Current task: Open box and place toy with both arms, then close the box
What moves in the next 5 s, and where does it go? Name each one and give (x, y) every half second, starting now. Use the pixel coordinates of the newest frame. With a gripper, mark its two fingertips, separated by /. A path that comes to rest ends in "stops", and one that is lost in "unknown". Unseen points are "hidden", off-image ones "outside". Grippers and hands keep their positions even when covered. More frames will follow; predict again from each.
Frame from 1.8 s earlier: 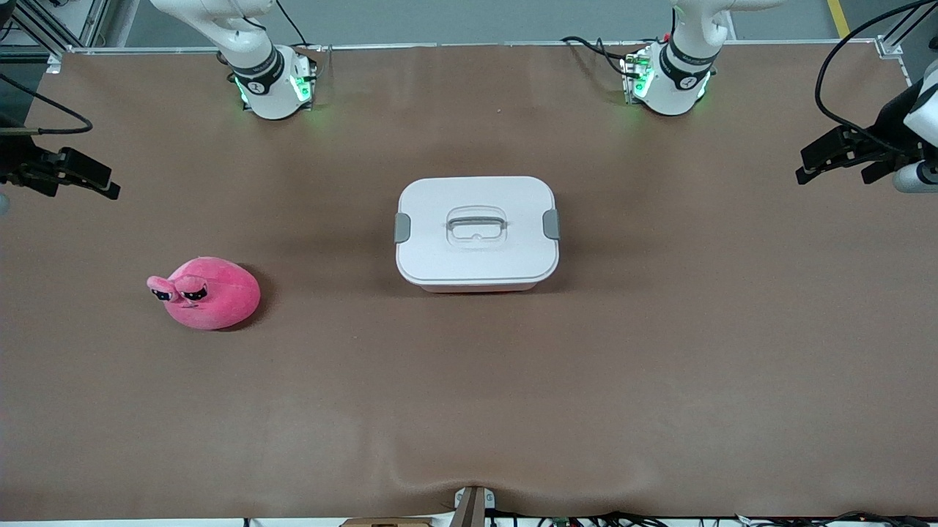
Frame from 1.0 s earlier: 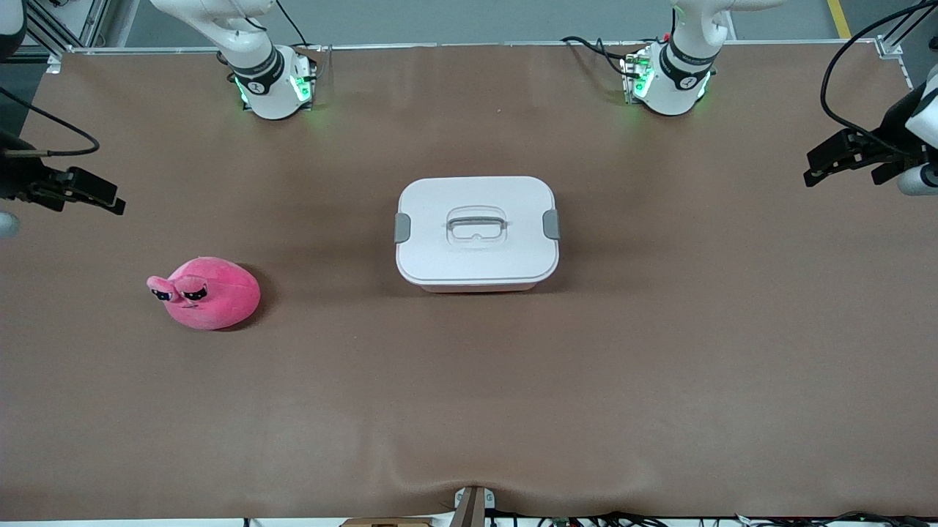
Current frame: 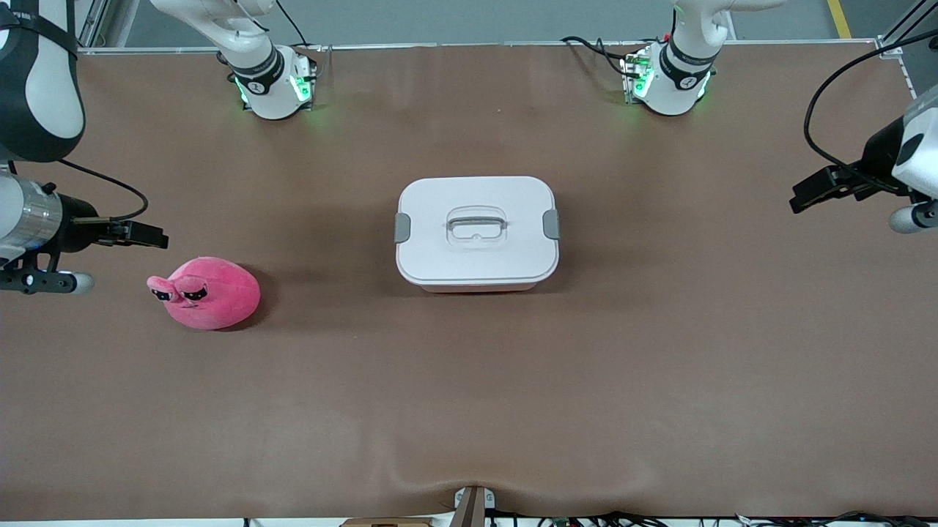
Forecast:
pink plush toy: (208, 293) (208, 293) (208, 293) (208, 293) (208, 293) (208, 293) (208, 293) (208, 293) (203, 296) (189, 305) (174, 314)
robot's left gripper: (795, 208)/(853, 196) (741, 221)/(793, 202) (700, 232)/(746, 207) (654, 235)/(694, 203) (615, 237)/(648, 199) (577, 236)/(602, 194) (544, 235)/(562, 192) (520, 241)/(531, 197) (498, 250)/(502, 207) (479, 245)/(479, 203) (477, 238)/(477, 198)
robot's right gripper: (114, 240)/(164, 242) (124, 244)/(175, 244) (124, 245)/(176, 245) (131, 274)/(182, 266) (142, 309)/(187, 285) (157, 308)/(197, 281) (171, 299)/(207, 273) (191, 288)/(199, 282) (185, 291)/(190, 287) (159, 305)/(164, 300) (142, 306)/(145, 300)

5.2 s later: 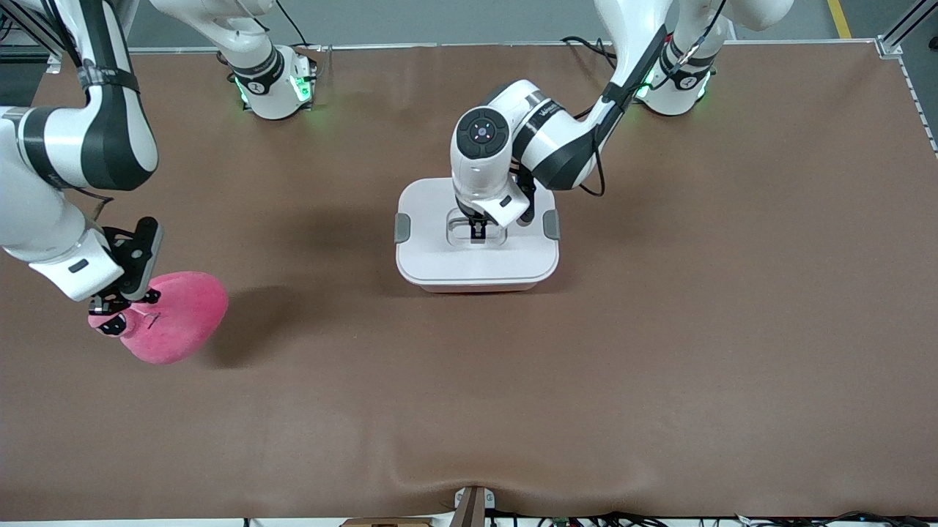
pink plush toy: (169, 318) (164, 310) (160, 314) (206, 296) (253, 278) (299, 260) (329, 250) (358, 240) (389, 229) (407, 222) (437, 227)
white box lid with handle: (476, 230) (476, 230) (477, 229) (496, 239) (515, 249) (534, 259) (571, 266) (609, 272) (647, 277) (675, 278) (676, 278)
robot's left gripper: (477, 235)/(477, 204) (477, 224)/(476, 221) (476, 223)/(476, 220) (478, 222)/(478, 219) (495, 234)/(495, 231) (535, 255)/(535, 252) (576, 267)/(576, 264) (617, 270)/(616, 267) (649, 273)/(648, 269) (682, 275)/(682, 271) (680, 274)/(679, 270)
robot's right gripper: (139, 300)/(141, 293) (138, 294)/(138, 287) (128, 297)/(128, 291) (153, 298)/(151, 292) (194, 282)/(190, 277) (292, 224)/(286, 219) (333, 189)/(329, 184) (376, 196)/(371, 191) (411, 194)/(407, 189) (430, 188)/(425, 183) (437, 191)/(412, 165)

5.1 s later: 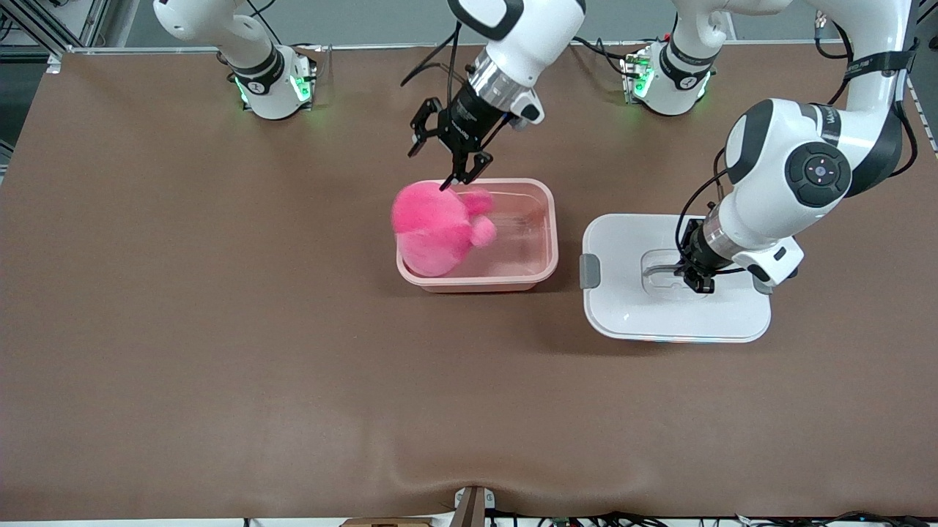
pink plush toy: (441, 228) (481, 239) (491, 242) (491, 242) (491, 242) (491, 242) hidden hidden hidden hidden hidden
white box lid with handle: (676, 278) (676, 276) (668, 273) (623, 260) (582, 248) (544, 241) (512, 238) (493, 233) (485, 231) stops
robot's left gripper: (679, 274)/(679, 270) (679, 272)/(679, 268) (672, 268)/(671, 265) (628, 256)/(628, 252) (583, 242)/(583, 238) (544, 233)/(543, 230) (511, 229)/(511, 226) (495, 225)/(494, 222) (482, 221)/(482, 218) stops
robot's right gripper: (439, 188)/(412, 158) (392, 208)/(369, 163) (275, 278)/(284, 227) (185, 288)/(222, 241) (119, 261)/(171, 233) (137, 231)/(191, 223) (121, 228)/(175, 224) (93, 222)/(146, 222) (96, 223)/(150, 222) (93, 213)/(147, 211) (91, 201)/(143, 201)

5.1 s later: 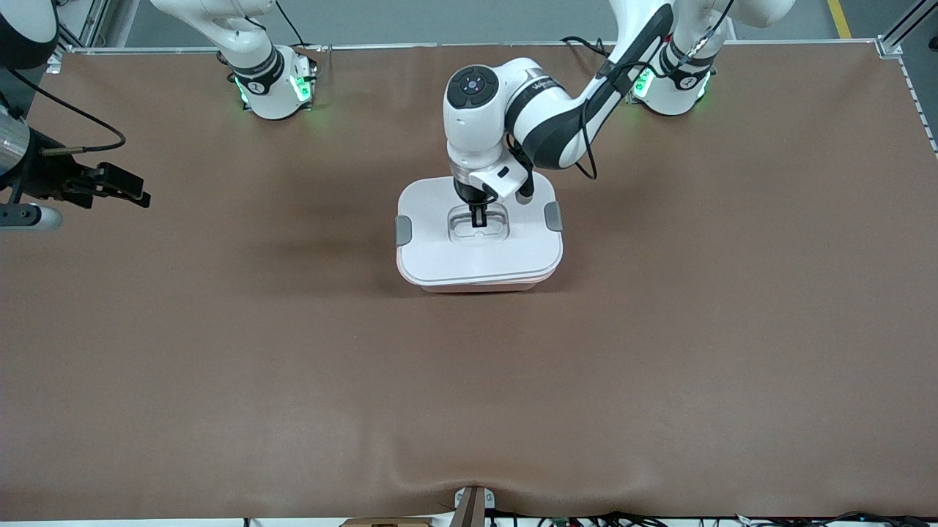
robot's left gripper: (478, 222)/(478, 219) (476, 223)/(476, 220) (476, 224)/(476, 221) (476, 225)/(476, 222) (473, 225)/(473, 221) (468, 227)/(469, 199) (491, 244)/(492, 205) (564, 275)/(571, 232) (614, 294)/(626, 250) (678, 313)/(696, 271) (724, 312)/(751, 273)

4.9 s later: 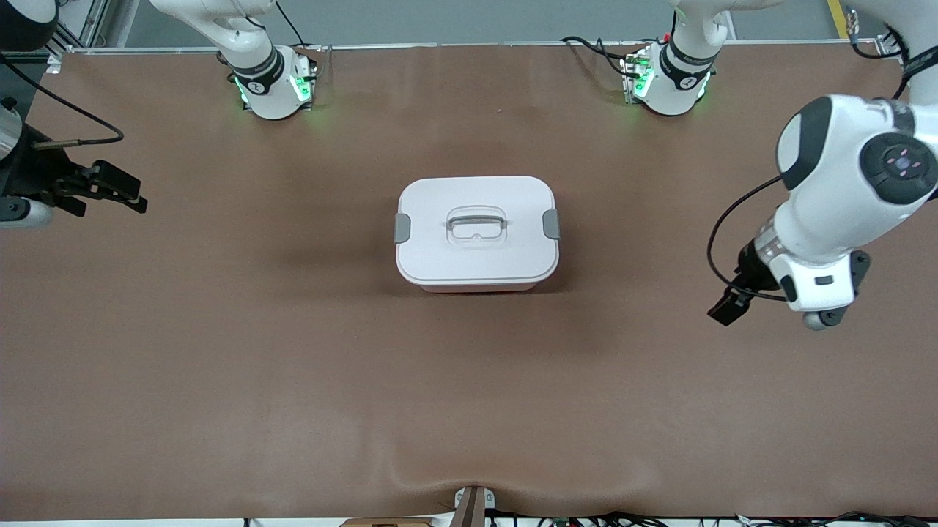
robot's left gripper: (715, 316)/(739, 276) (777, 269)/(818, 244) (812, 220)/(867, 205) (818, 175)/(880, 167) (824, 171)/(887, 167) (829, 170)/(893, 168) (838, 172)/(901, 166) (838, 172)/(901, 166) (838, 173)/(900, 167) (834, 180)/(897, 174) (831, 183)/(893, 178)

